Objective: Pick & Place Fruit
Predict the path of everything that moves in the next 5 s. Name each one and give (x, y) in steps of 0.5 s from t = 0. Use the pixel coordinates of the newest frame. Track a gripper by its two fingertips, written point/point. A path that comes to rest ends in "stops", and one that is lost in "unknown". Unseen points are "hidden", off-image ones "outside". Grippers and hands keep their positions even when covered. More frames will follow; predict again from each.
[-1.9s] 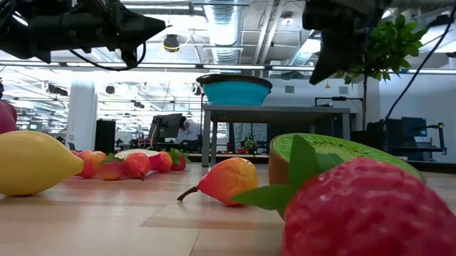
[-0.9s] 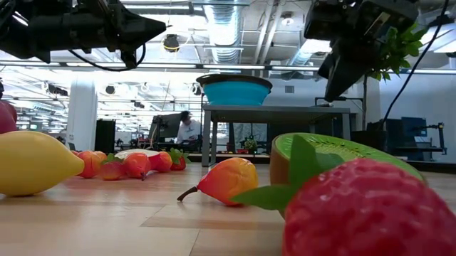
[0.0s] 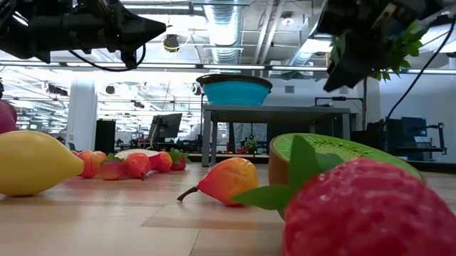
robot's right gripper: (326, 91)/(326, 91) (325, 88)/(325, 88) (333, 97)/(331, 99) (329, 95)/(321, 108) (319, 97)/(316, 111) (310, 99)/(313, 116) (312, 105)/(318, 123) (303, 95)/(309, 115) (296, 72)/(298, 96) (295, 74)/(294, 95) (303, 141)/(300, 148)

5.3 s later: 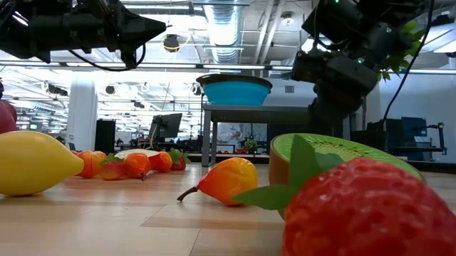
robot's right gripper: (305, 141)/(302, 148) (305, 156)/(303, 158) (305, 174)/(303, 172) (297, 169)/(297, 168) (290, 164)/(290, 165) (290, 164)/(290, 165) (290, 164)/(290, 165) (288, 162)/(288, 162) (287, 162)/(288, 162) (286, 149)/(286, 149) (286, 133)/(286, 134)

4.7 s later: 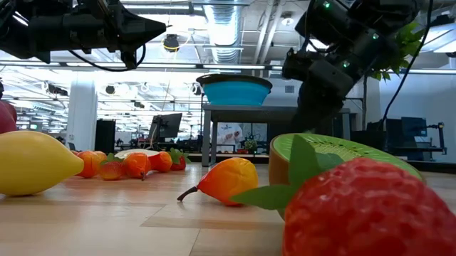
robot's left gripper: (167, 27)/(167, 27) (167, 28)/(167, 28) (167, 28)/(167, 28) (167, 27)/(167, 27) (167, 28)/(167, 28) (167, 28)/(167, 28) (167, 28)/(167, 28) (167, 28)/(167, 28) (164, 37)/(164, 37) stops
robot's right gripper: (285, 138)/(286, 139) (294, 145)/(294, 146) (302, 152)/(301, 153) (300, 141)/(299, 144) (317, 136)/(314, 139) (341, 144)/(338, 147) (347, 148)/(343, 152) (337, 162)/(332, 162) (326, 177)/(322, 174) (317, 174)/(314, 173) (317, 173)/(314, 173)

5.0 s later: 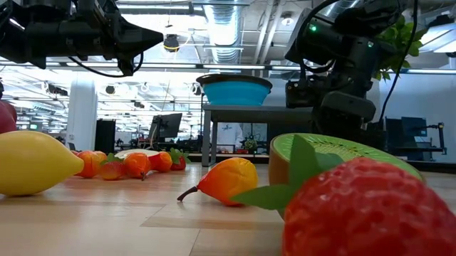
green leaf-shaped toy: hidden hidden hidden hidden (266, 97) (235, 49) (234, 59) hidden hidden hidden hidden
robot's right gripper: (317, 173)/(314, 173) (317, 173)/(314, 173) (316, 173)/(314, 172) (309, 167)/(308, 167) (260, 100)/(258, 105) (229, 43)/(230, 48) (229, 67)/(233, 68) (230, 75)/(235, 75) (230, 41)/(233, 43) (253, 66)/(253, 66) (285, 65)/(285, 65)

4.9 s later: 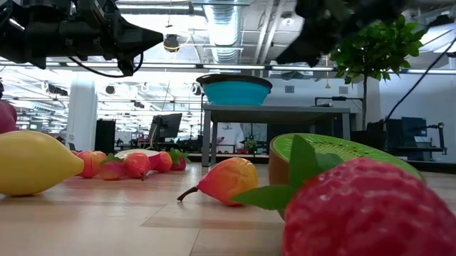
robot's right gripper: (277, 62)/(277, 62) (305, 86)/(305, 86) (312, 96)/(312, 96) (322, 144)/(322, 145) (304, 157)/(307, 161) (285, 167)/(297, 173) (276, 163)/(287, 166) (274, 163)/(286, 165) (273, 162)/(285, 164) (271, 160)/(283, 163) (269, 158)/(281, 161)

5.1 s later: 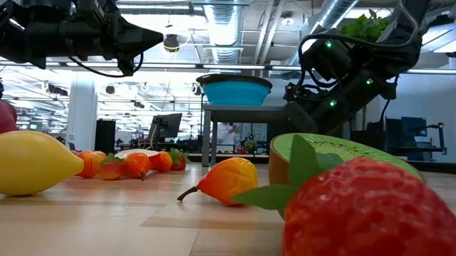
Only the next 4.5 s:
robot's left gripper: (164, 38)/(164, 38) (164, 38)/(164, 38) (164, 38)/(164, 38) (164, 38)/(164, 38) (164, 38)/(164, 38) (164, 38)/(164, 38) (161, 49)/(161, 49) stops
robot's right gripper: (269, 158)/(281, 161) (269, 158)/(281, 161) (269, 157)/(282, 162) (274, 162)/(286, 165) (271, 159)/(284, 162) (270, 165)/(283, 166) (259, 170)/(273, 169) (265, 173)/(278, 173) (270, 175)/(279, 175) (275, 165)/(283, 167)

